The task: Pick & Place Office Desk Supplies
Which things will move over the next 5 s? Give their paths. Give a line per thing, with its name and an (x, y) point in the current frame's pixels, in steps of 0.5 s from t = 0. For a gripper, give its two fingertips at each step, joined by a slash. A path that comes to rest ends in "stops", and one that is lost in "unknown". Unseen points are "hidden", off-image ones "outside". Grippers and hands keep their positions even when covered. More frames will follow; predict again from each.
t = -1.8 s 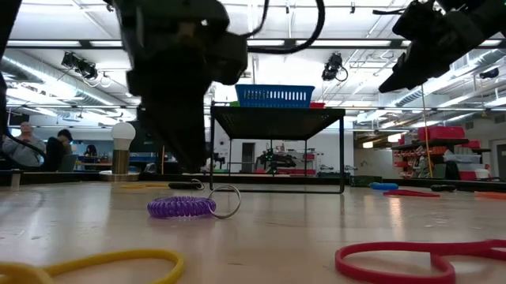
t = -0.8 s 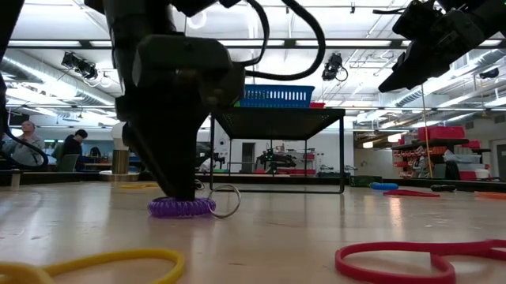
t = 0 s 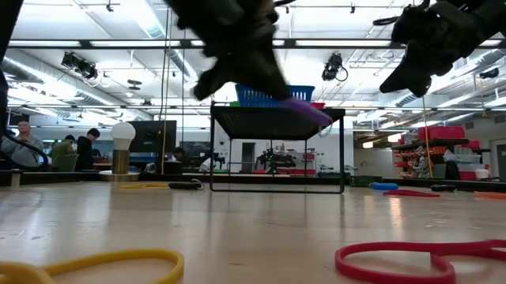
purple coil keychain: (307, 114) (329, 113) (348, 100) (354, 96) (347, 82) (331, 55) (316, 36) hidden hidden hidden hidden
robot's left gripper: (289, 100)/(289, 99) (317, 101)/(318, 100) (334, 84)/(335, 84) (337, 77)/(338, 76) (310, 69)/(319, 59) (255, 54)/(255, 53) (233, 68)/(233, 67) stops
robot's right gripper: (381, 90)/(381, 90) (382, 94)/(382, 104) (355, 91)/(353, 107) (347, 101)/(345, 107) (346, 99)/(345, 101) (338, 60)/(338, 61) (304, 71)/(305, 72) (298, 112)/(301, 113) (300, 99)/(308, 102) (345, 83)/(346, 84) (396, 144)/(403, 148)

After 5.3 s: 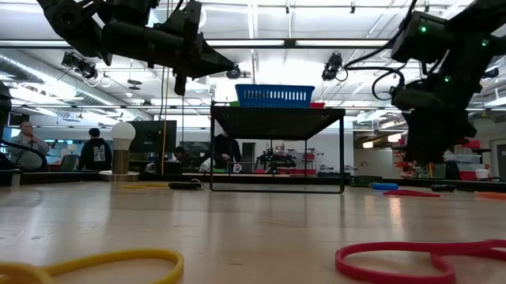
red rubber band: (411, 193) (411, 193) (409, 186) (382, 100) (320, 47) hidden hidden hidden hidden hidden hidden
robot's right gripper: (407, 161)/(419, 165) (401, 178)/(412, 181) (404, 192)/(406, 193) (377, 86)/(377, 86) (318, 24)/(318, 24) (279, 67)/(279, 67) (273, 82)/(280, 86) (280, 67)/(286, 72) (322, 50)/(322, 50) (365, 119)/(366, 120) (368, 153)/(379, 157)

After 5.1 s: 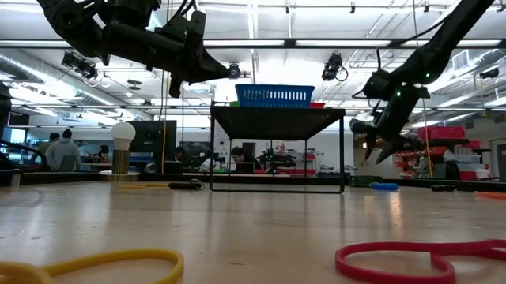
Crayola crayon box: (365, 181) (365, 181) (365, 181) (365, 181) (365, 181) (365, 181) (365, 181) (363, 177) (373, 136) (384, 95) (361, 82)
robot's right gripper: (365, 158)/(376, 161) (374, 171)/(377, 172) (377, 171)/(379, 171) (358, 165)/(366, 167) (368, 177)/(374, 180) (370, 170)/(376, 173) (366, 178)/(370, 180) (368, 166)/(368, 166) (381, 117)/(381, 117) (387, 75)/(387, 75) (369, 50)/(369, 50)

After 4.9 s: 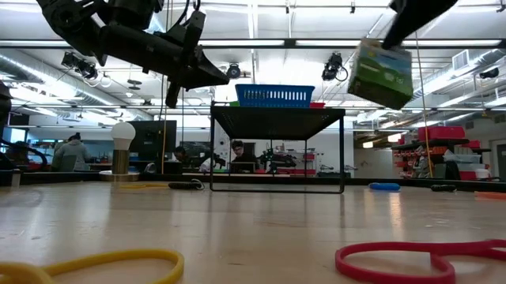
Crayola crayon box: (381, 73) (281, 114) (263, 156) (259, 156) (258, 155) (259, 155) (262, 155) (248, 176) (236, 192) (235, 193) (229, 194)
robot's left gripper: (229, 81)/(229, 80) (228, 79)/(229, 79) (227, 78)/(227, 78) (226, 77)/(226, 77) (221, 67)/(221, 66) (214, 100)/(216, 97) (251, 143)/(251, 143) (248, 143)/(248, 142) (232, 143)/(236, 137) (241, 150)/(245, 139) (199, 170)/(199, 153)
robot's right gripper: (383, 50)/(383, 50) (289, 81)/(289, 81) (269, 122)/(269, 122) (280, 115)/(274, 104) (302, 75)/(301, 71) (395, 77)/(395, 77) (377, 99)/(377, 99) (308, 144)/(309, 145) (339, 152)/(339, 152) (359, 151)/(359, 151) (362, 153)/(362, 154)

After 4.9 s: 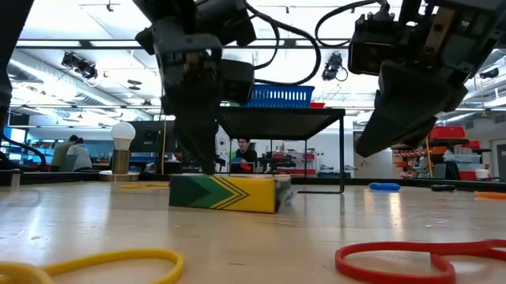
Crayola crayon box: (230, 193) (228, 194) (229, 195) (232, 197) (236, 198) (239, 199) (238, 198) (236, 198) (229, 198) (211, 198) (210, 199)
robot's left gripper: (208, 174)/(209, 161) (203, 152)/(201, 132) (220, 181)/(220, 165) (208, 182)/(208, 181) (234, 138)/(234, 138) (277, 52)/(277, 52) (229, 64)/(229, 63) (158, 153)/(158, 152) (175, 164)/(175, 163) (192, 164)/(192, 163) (96, 153)/(96, 152)
robot's right gripper: (362, 153)/(362, 154) (365, 154)/(365, 154) (365, 154)/(365, 155) (362, 154)/(362, 154) (412, 130)/(411, 131) (382, 67)/(382, 85) (356, 94)/(363, 122) (307, 150)/(332, 182) (273, 178)/(296, 201) (279, 183)/(281, 185) (276, 171)/(295, 193)

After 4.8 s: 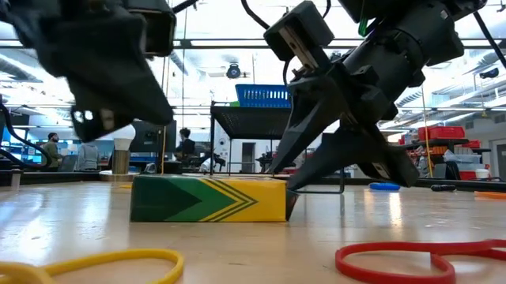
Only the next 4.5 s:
Crayola crayon box: (210, 199) (210, 199) (236, 197) (234, 196) (263, 164) (280, 147) (281, 152) (282, 157) stops
robot's left gripper: (167, 121)/(167, 120) (114, 201)/(115, 200) (169, 191)/(169, 191) (170, 191)/(170, 190) (164, 186)/(170, 175) (152, 172)/(152, 161) (178, 173)/(181, 164) (184, 172)/(188, 163) (184, 173)/(188, 164) (188, 170)/(192, 160)
robot's right gripper: (278, 173)/(292, 189) (273, 170)/(293, 193) (281, 182)/(301, 201) (275, 181)/(281, 187) (289, 157)/(289, 157) (301, 100)/(301, 100) (290, 105)/(290, 105) (290, 129)/(289, 126) (290, 134)/(284, 120) (287, 89)/(287, 81)

